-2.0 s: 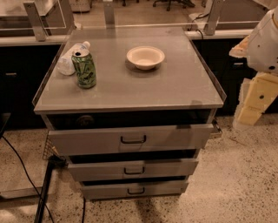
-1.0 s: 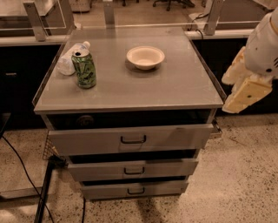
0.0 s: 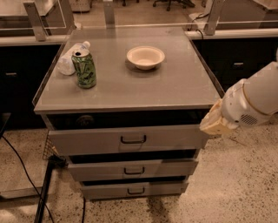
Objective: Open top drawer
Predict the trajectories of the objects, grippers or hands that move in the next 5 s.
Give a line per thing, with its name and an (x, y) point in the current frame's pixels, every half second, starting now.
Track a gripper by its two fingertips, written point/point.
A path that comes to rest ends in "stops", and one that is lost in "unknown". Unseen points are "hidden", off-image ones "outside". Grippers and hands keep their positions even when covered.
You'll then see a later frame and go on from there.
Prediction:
robot gripper: (201, 124)/(201, 128) (200, 128)/(199, 133) (199, 129)/(199, 134) (197, 126)/(196, 137) (192, 118)/(189, 146) (191, 113)/(187, 155) (189, 108)/(185, 164) (191, 109)/(186, 168) (194, 109)/(191, 177) (192, 111)/(189, 179) (187, 116)/(185, 184)

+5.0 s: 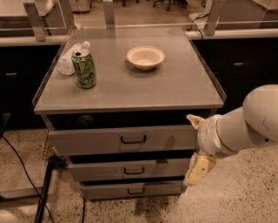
gray drawer with black handle: (131, 136) (131, 136) (131, 136) (131, 136) (131, 136) (131, 136) (131, 136) (131, 137) (131, 137) (131, 138) (132, 145)
dark round can: (85, 123) (85, 123) (85, 123) (85, 123) (85, 123) (85, 123) (85, 123) (85, 124) (85, 125) (85, 127) (83, 137)
robot gripper: (187, 116)/(185, 184) (180, 117)/(179, 181) (175, 115)/(172, 174) (169, 112)/(168, 165) (168, 112)/(167, 162) (168, 114)/(167, 162) (169, 118)/(168, 165) (170, 119)/(168, 167) (170, 120)/(169, 168) (171, 122)/(171, 170) (170, 132)/(175, 181)

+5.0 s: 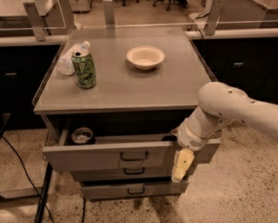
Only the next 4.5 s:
gray drawer with black handle: (132, 145) (132, 145) (132, 145) (132, 145) (132, 145) (132, 146) (132, 149) (132, 151) (132, 153) (132, 155)
dark round can: (83, 137) (83, 137) (83, 137) (83, 137) (83, 137) (83, 139) (82, 142) (81, 146) (81, 149) (80, 151)
robot gripper: (170, 132)/(175, 181) (170, 131)/(173, 180) (172, 130)/(174, 178) (175, 129)/(176, 176) (173, 129)/(174, 175) (175, 132)/(176, 178) (179, 137)/(182, 183) (185, 143)/(194, 188) (191, 148)/(207, 193) (195, 152)/(216, 196)

